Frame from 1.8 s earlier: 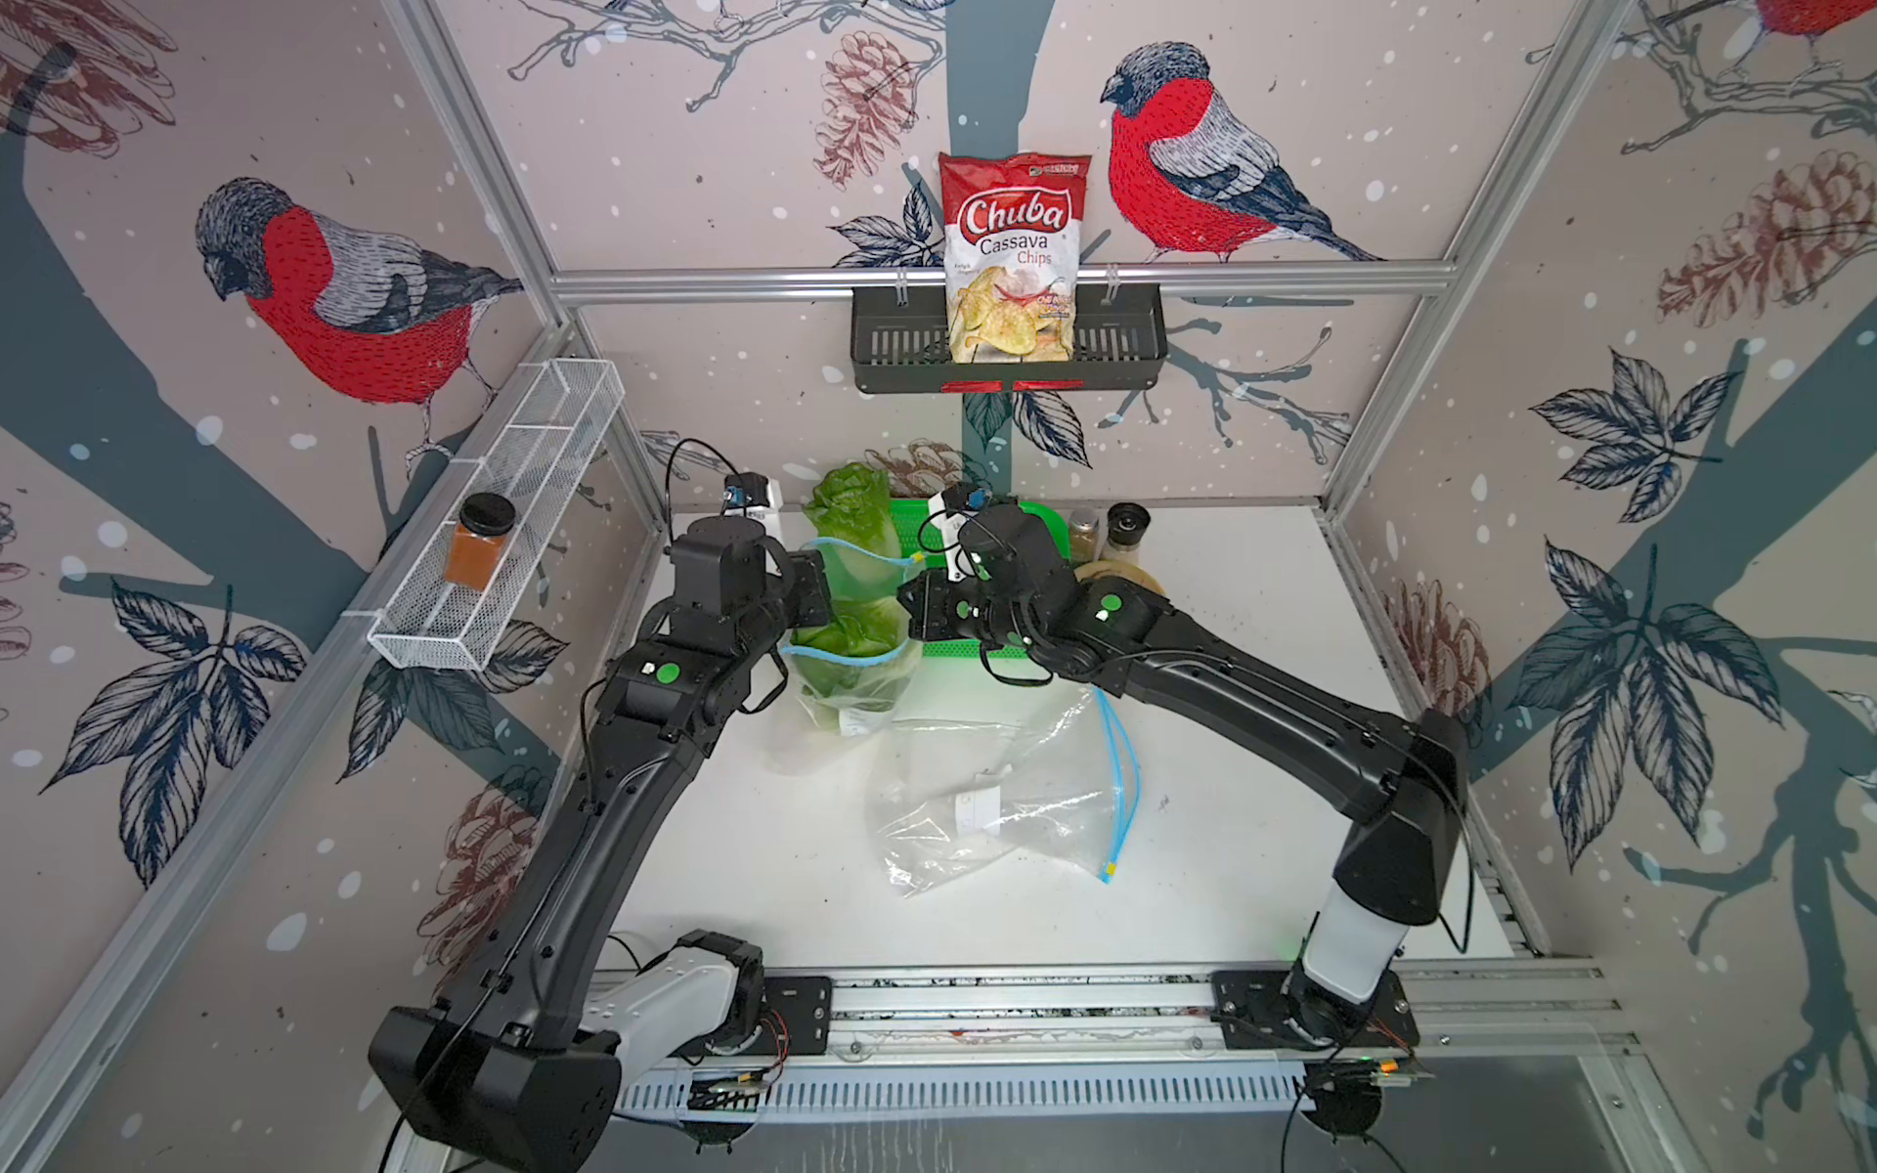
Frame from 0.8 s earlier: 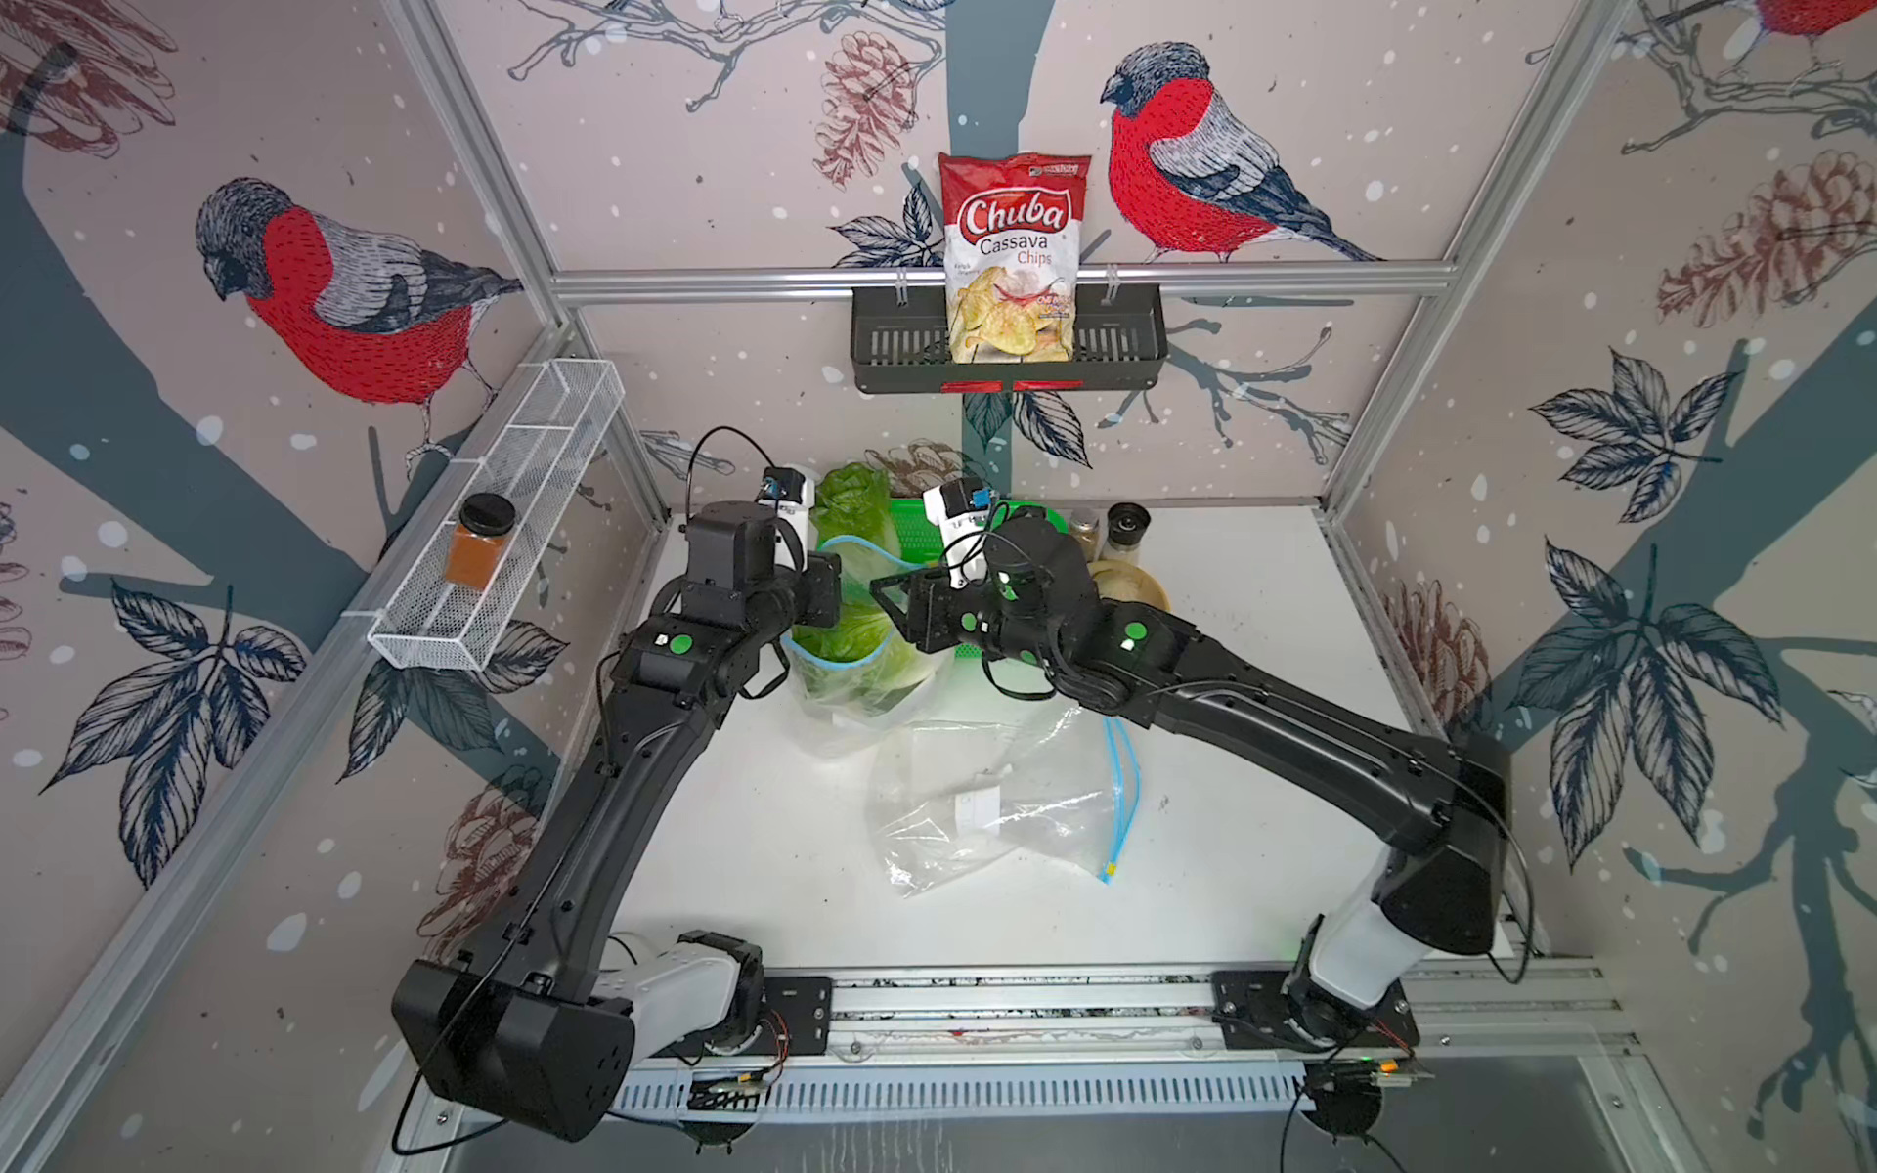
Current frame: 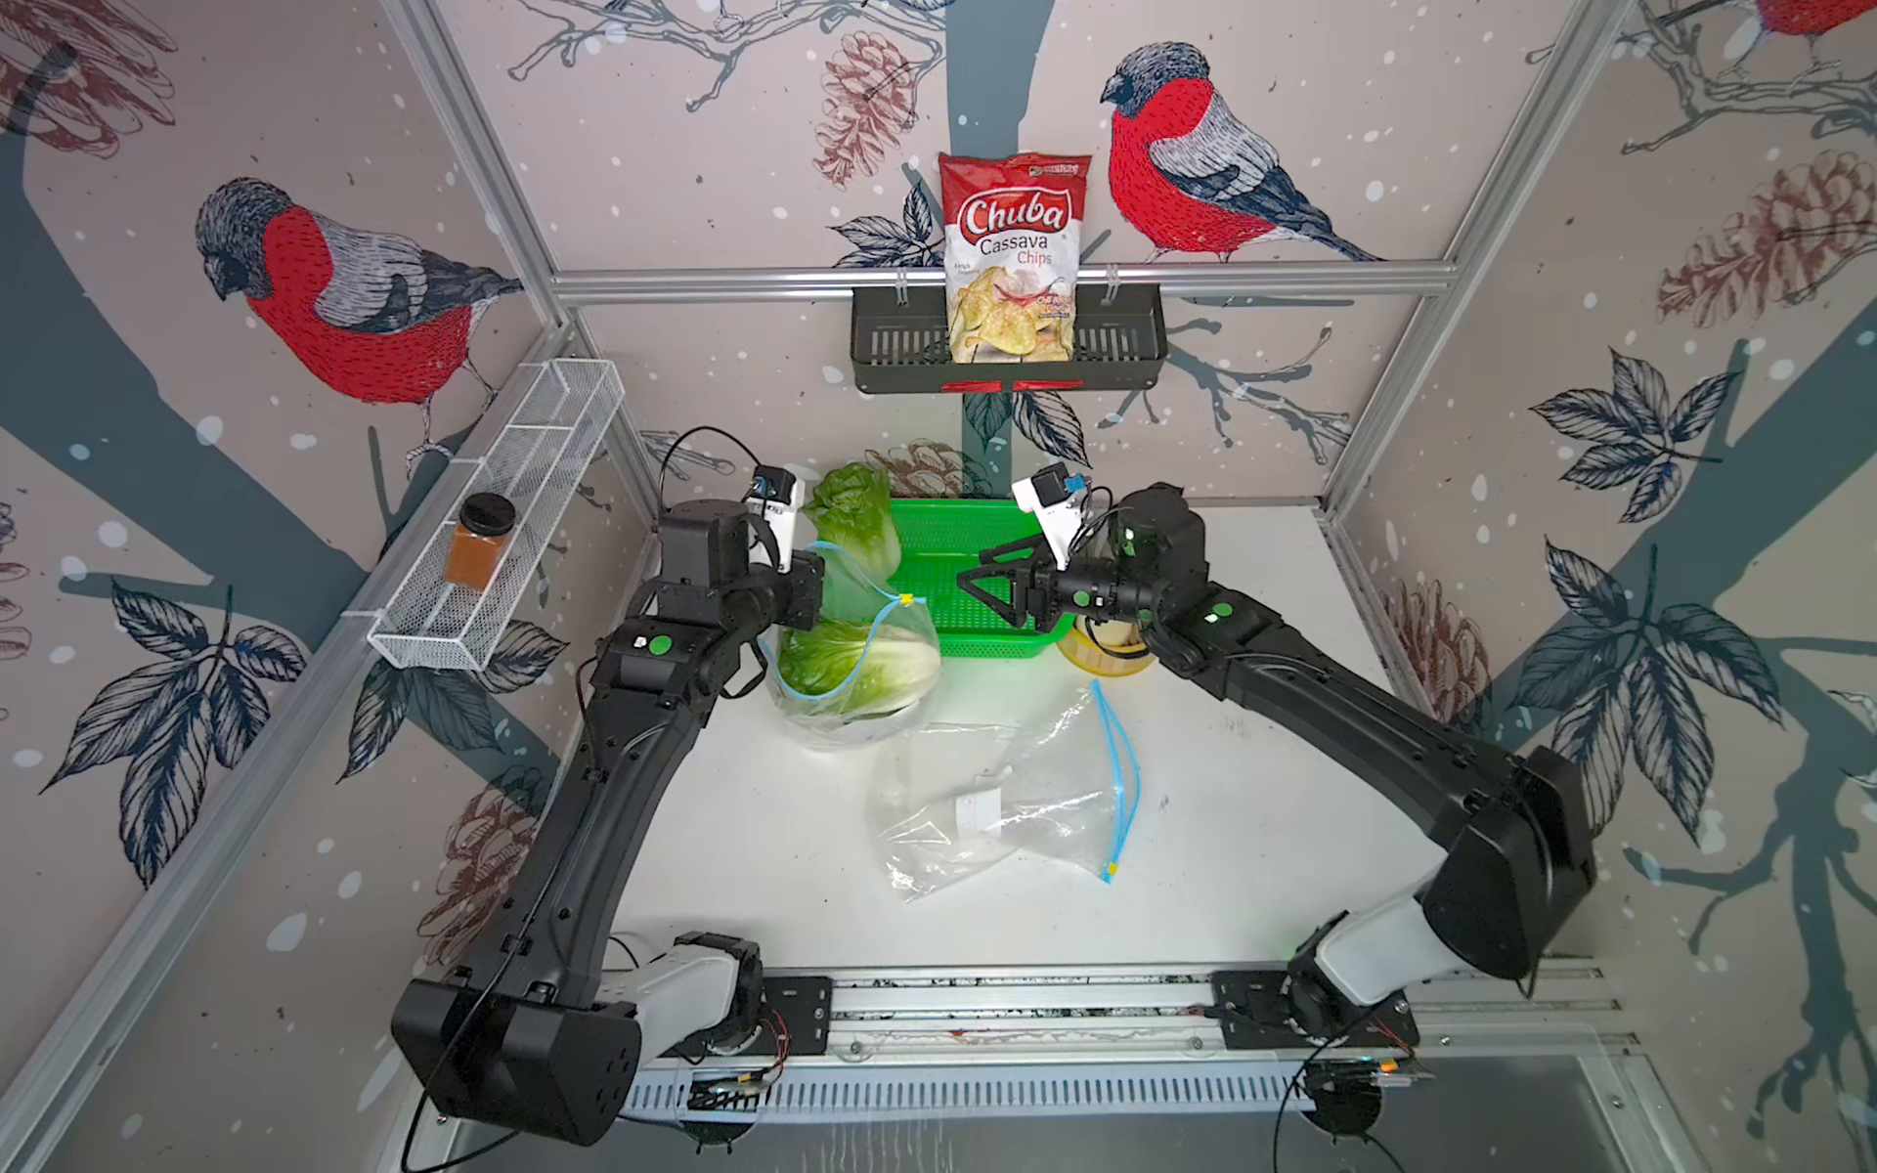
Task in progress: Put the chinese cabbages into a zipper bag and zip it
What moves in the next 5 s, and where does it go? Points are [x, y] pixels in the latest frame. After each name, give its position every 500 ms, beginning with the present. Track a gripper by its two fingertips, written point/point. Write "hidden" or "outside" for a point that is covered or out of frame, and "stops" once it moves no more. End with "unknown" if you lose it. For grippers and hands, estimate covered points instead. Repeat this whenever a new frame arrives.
zipper bag filled with cabbages: [856, 651] [851, 651] [846, 651] [840, 649] [841, 625] [893, 654] stops
robot's left gripper: [811, 557]/[813, 558] [817, 550]/[818, 550] [817, 549]/[819, 550] [813, 554]/[815, 555] [797, 515]/[799, 516] [855, 576]/[857, 577] [823, 548]/[860, 563] [885, 529]/[922, 571] [940, 550]/[962, 587] [940, 561]/[956, 588] [946, 573]/[954, 587]
robot's right gripper: [959, 579]/[979, 559] [920, 622]/[931, 595] [891, 650]/[897, 626] [880, 630]/[881, 628] [874, 587]/[874, 585] [937, 620]/[938, 619] stops

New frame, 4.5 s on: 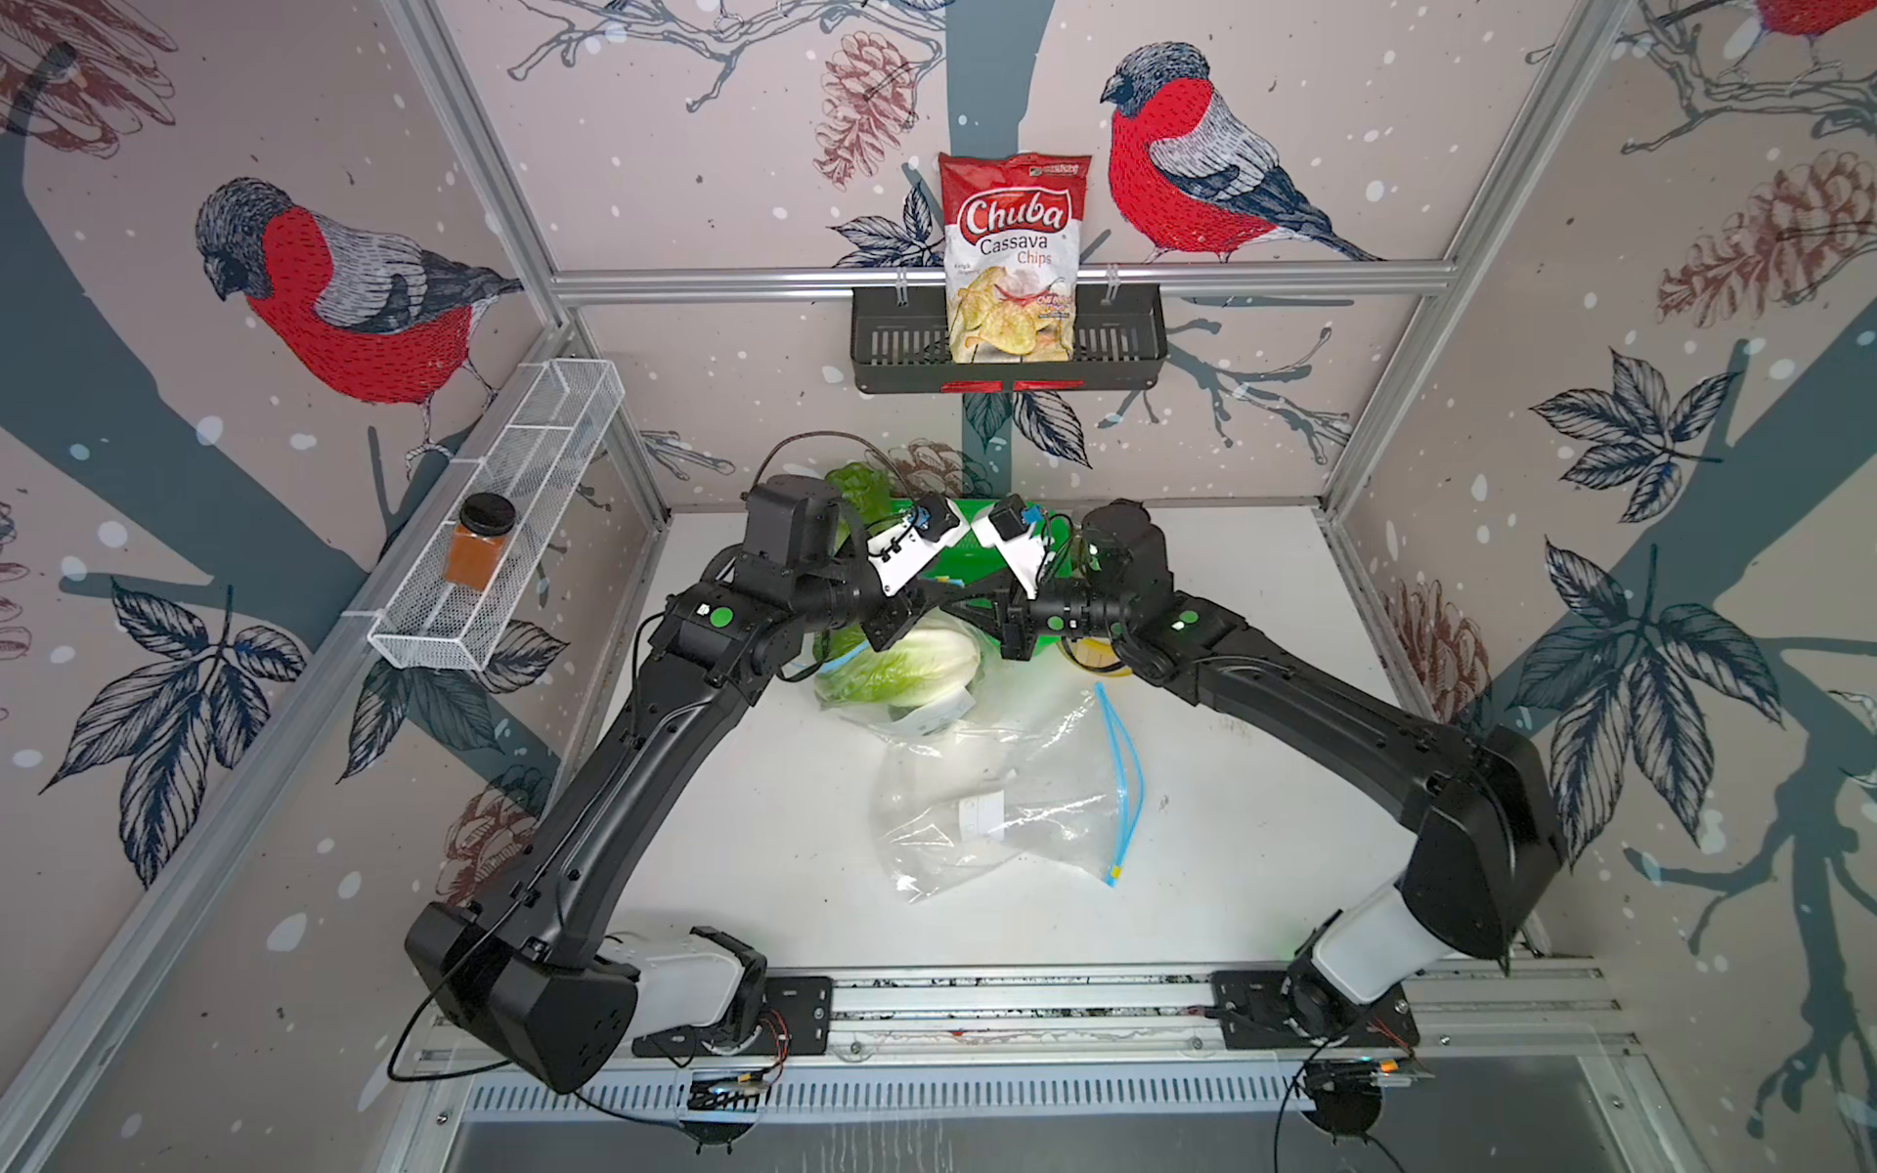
robot's left gripper: [940, 561]/[956, 588] [946, 573]/[954, 587] [946, 579]/[949, 583] [942, 576]/[945, 580] [935, 578]/[938, 583] [930, 579]/[933, 585] [931, 569]/[934, 574] [931, 569]/[933, 574] [918, 577]/[922, 581] [885, 583]/[889, 587] [852, 595]/[857, 599]
robot's right gripper: [939, 604]/[940, 603] [938, 605]/[939, 604] [936, 608]/[938, 604] [934, 603]/[935, 602] [939, 601]/[939, 601] [943, 596]/[943, 595] [937, 585]/[940, 577] [942, 581]/[942, 580] [950, 574]/[950, 573] [961, 559]/[962, 558] [973, 552]/[974, 551]

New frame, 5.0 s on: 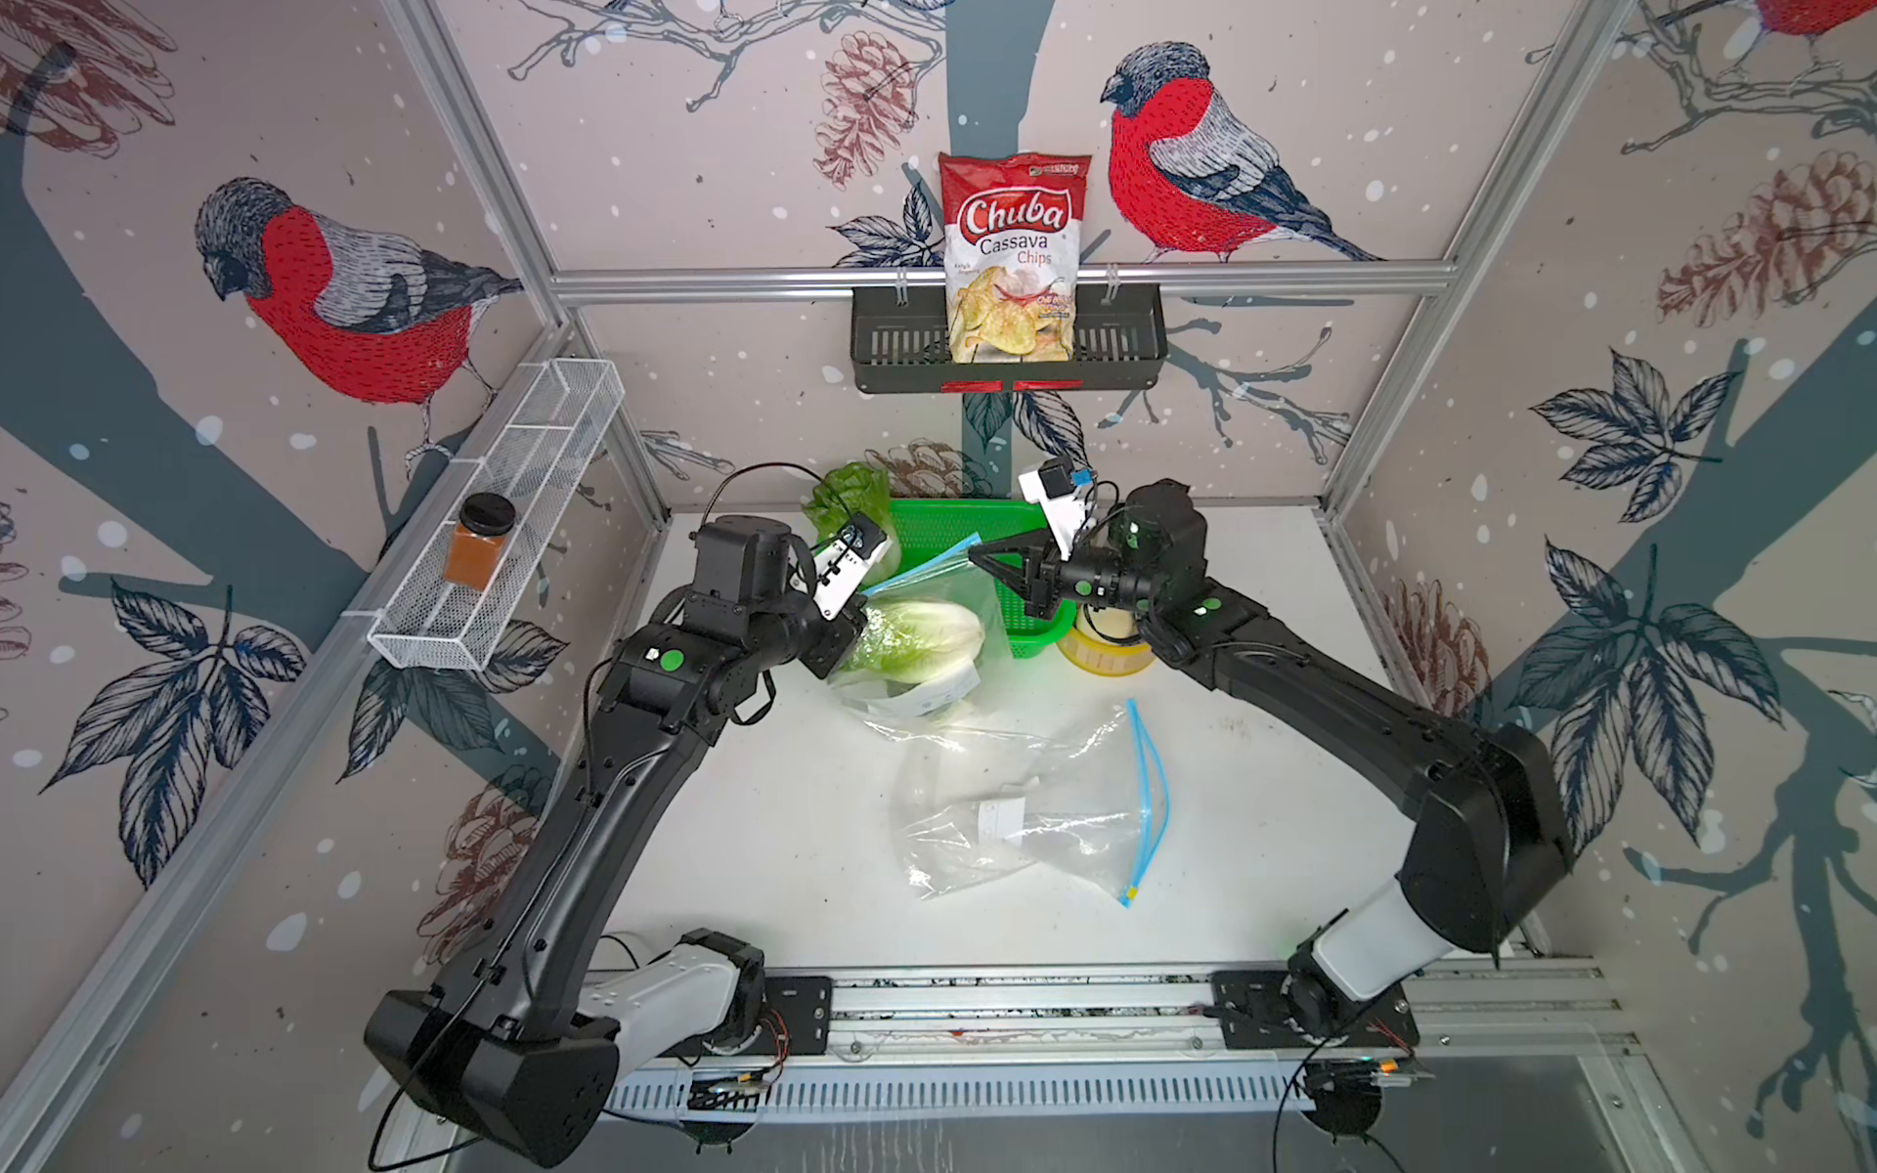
zipper bag filled with cabbages: [915, 636] [918, 633] [937, 625] [944, 622] [955, 627] [973, 622] [990, 608] [1000, 626] stops
robot's left gripper: [853, 595]/[858, 599] [840, 601]/[845, 606] [822, 619]/[829, 625] [804, 635]/[812, 640] [811, 594]/[832, 609] [831, 580]/[855, 601] [830, 559]/[859, 586] [864, 572]/[891, 603] [885, 592]/[899, 611] stops
robot's right gripper: [972, 552]/[973, 551] [980, 545]/[980, 544] [1000, 533]/[1001, 533] [1010, 527]/[1011, 526] [995, 540]/[996, 540] [999, 529]/[1000, 528] [1017, 518]/[1018, 517] [1044, 534]/[1044, 533] [1057, 541]/[1057, 539] stops

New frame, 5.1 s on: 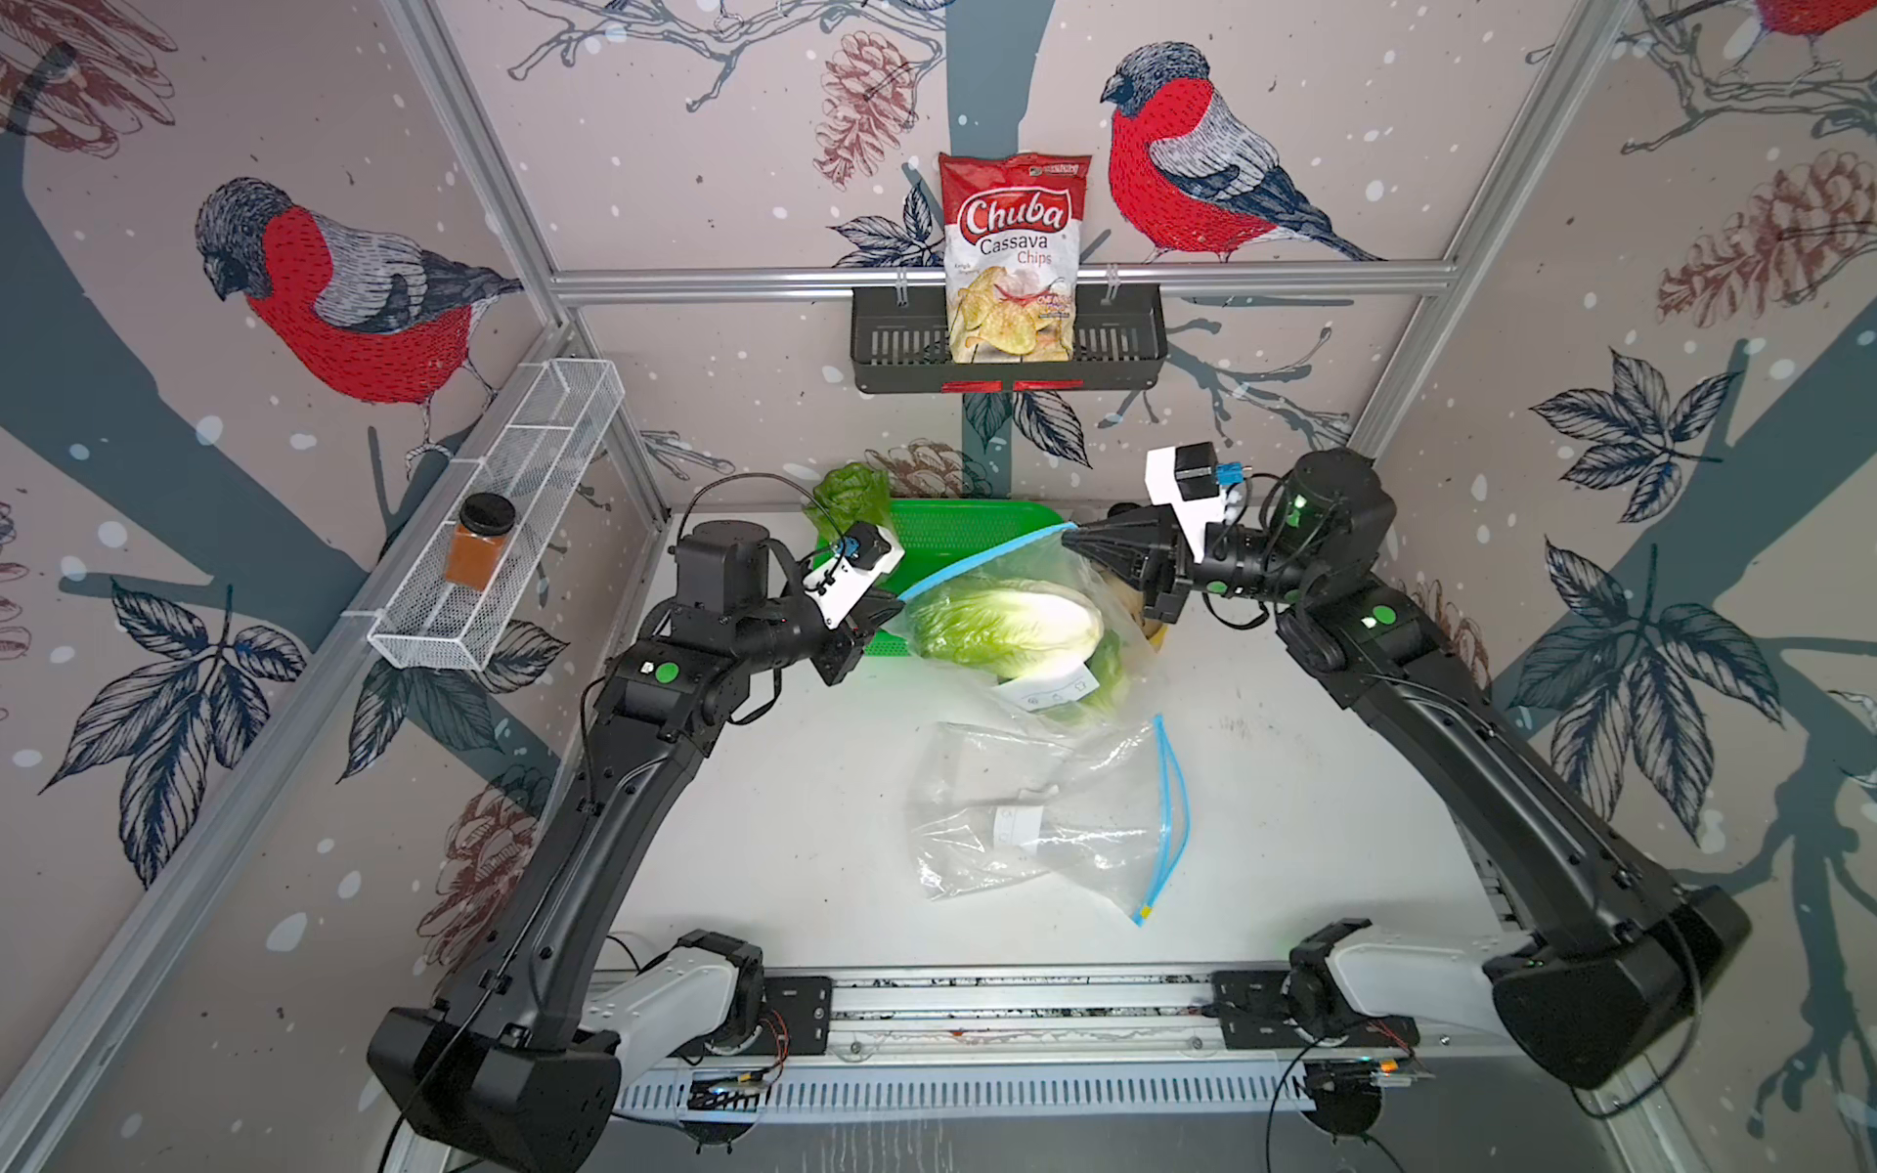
zipper bag filled with cabbages: [1015, 628] [1018, 619] [989, 612] [862, 639] [754, 680] [777, 669] [736, 704] [694, 739] [666, 754] [658, 742] [657, 739]
robot's left gripper: [896, 599]/[900, 604] [887, 606]/[890, 611] [860, 610]/[864, 614] [729, 594]/[735, 596] [629, 589]/[635, 588] [681, 583]/[687, 582] [603, 628]/[608, 625] [582, 631]/[629, 607] [744, 624]/[799, 611] [872, 694]/[923, 695] [891, 698]/[941, 698]
robot's right gripper: [1064, 538]/[1064, 536] [1077, 518]/[1078, 516] [1050, 511]/[1051, 510] [910, 563]/[911, 562] [785, 621]/[785, 620] [826, 584]/[852, 571] [859, 562]/[893, 546] [935, 558]/[978, 547] [1070, 633]/[1122, 639] [1193, 739]/[1245, 766] [1159, 799]/[1187, 816]

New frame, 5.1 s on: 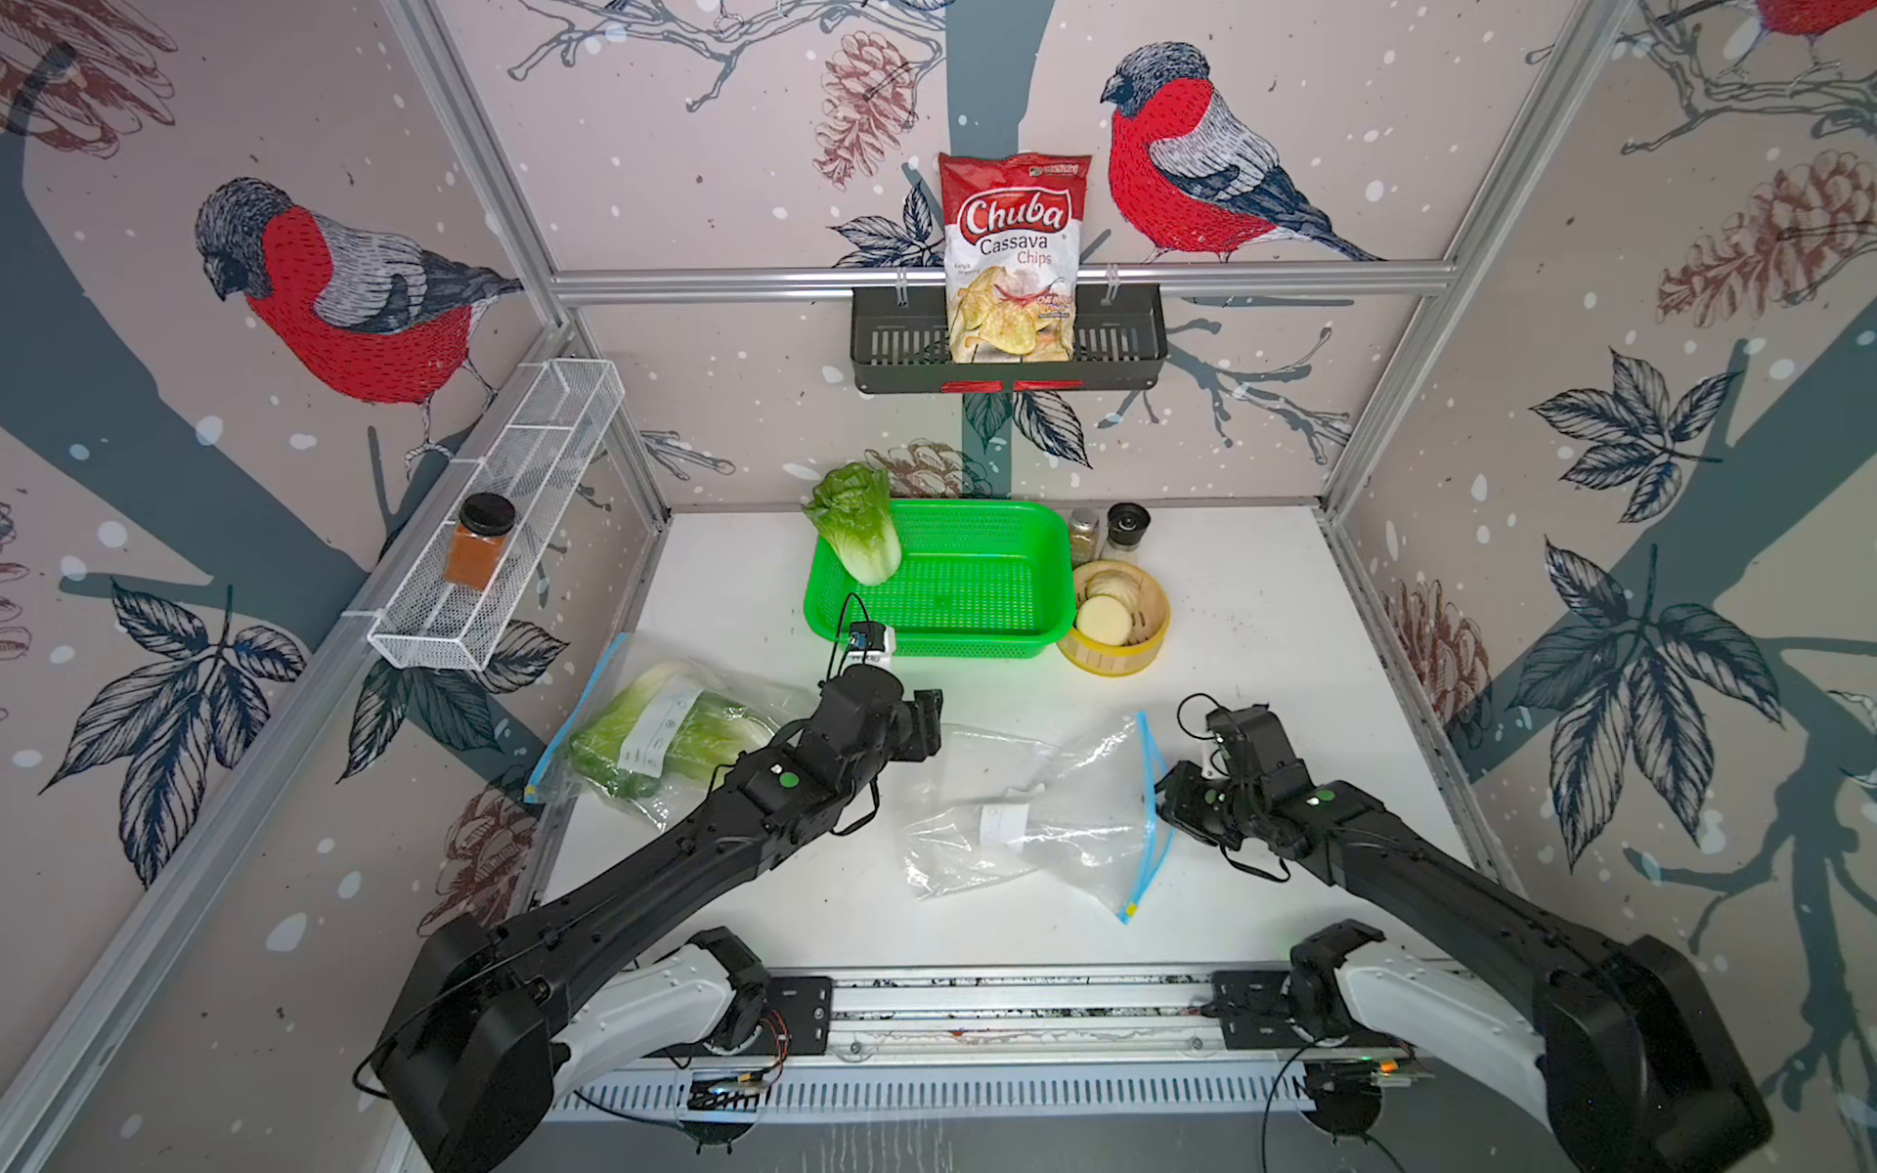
empty clear zipper bag: [1032, 815] [933, 760] [912, 704] [907, 696] [914, 695] [932, 695] [929, 700] [920, 722] [900, 741] [890, 728] [858, 685]
robot's left gripper: [887, 696]/[939, 696] [874, 668]/[928, 667] [888, 635]/[946, 636] [922, 650]/[972, 655] [933, 660]/[935, 660] [930, 625]/[932, 625] [933, 637]/[935, 637] [932, 662]/[935, 663] [917, 692]/[919, 692] [897, 682]/[900, 682] [879, 647]/[883, 647]
robot's right gripper: [1144, 799]/[1161, 808] [1036, 729]/[1037, 729] [1000, 650]/[1001, 650] [990, 634]/[992, 634] [1005, 656]/[1023, 658] [1019, 697]/[1063, 698] [992, 675]/[1043, 670] [1043, 595]/[1101, 607] [990, 570]/[1045, 584] [985, 590]/[1044, 599] [991, 596]/[1054, 602]

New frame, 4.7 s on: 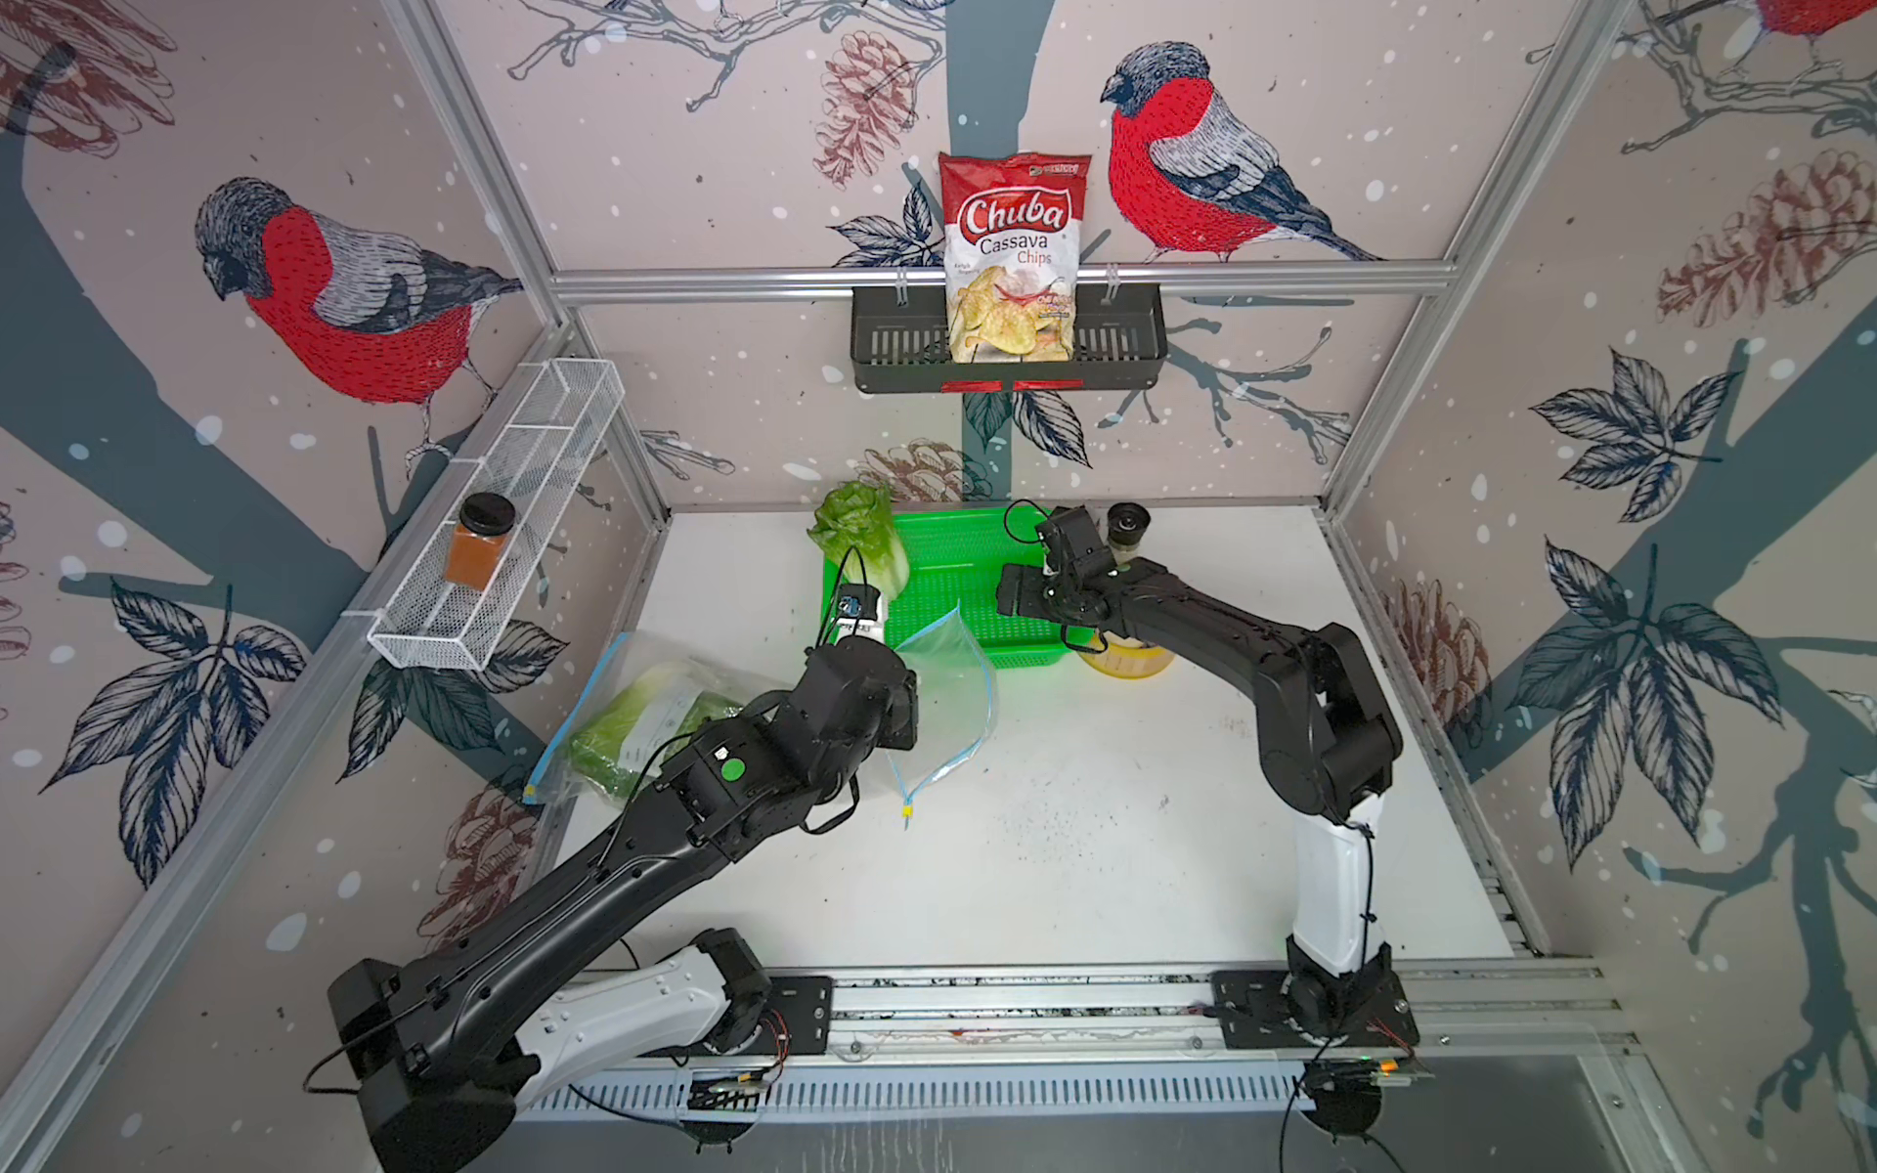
empty clear zipper bag: [889, 718] [843, 669] [787, 638] [752, 642] [761, 648] [766, 650] [779, 658] [797, 672] [805, 677] stops
chinese cabbage: [859, 540] [863, 552] [864, 560] [862, 560] [875, 559] [899, 559] [958, 571] [995, 576] [985, 578] [963, 584] [969, 574]
robot's left gripper: [893, 670]/[897, 671] [859, 627]/[862, 627] [727, 586]/[729, 586] [721, 610]/[723, 610] [727, 617]/[729, 617] [735, 619]/[738, 619] [744, 619]/[746, 618] [785, 630]/[786, 630] [803, 635]/[805, 635] stops
robot's right gripper: [999, 594]/[1059, 603] [970, 585]/[1033, 587] [894, 562]/[955, 562] [855, 553]/[913, 554] [869, 549]/[917, 552] [922, 561]/[956, 563] [917, 549]/[965, 551] [990, 549]/[1044, 558] [997, 552]/[1047, 557] [978, 582]/[1004, 583] [986, 572]/[987, 572]

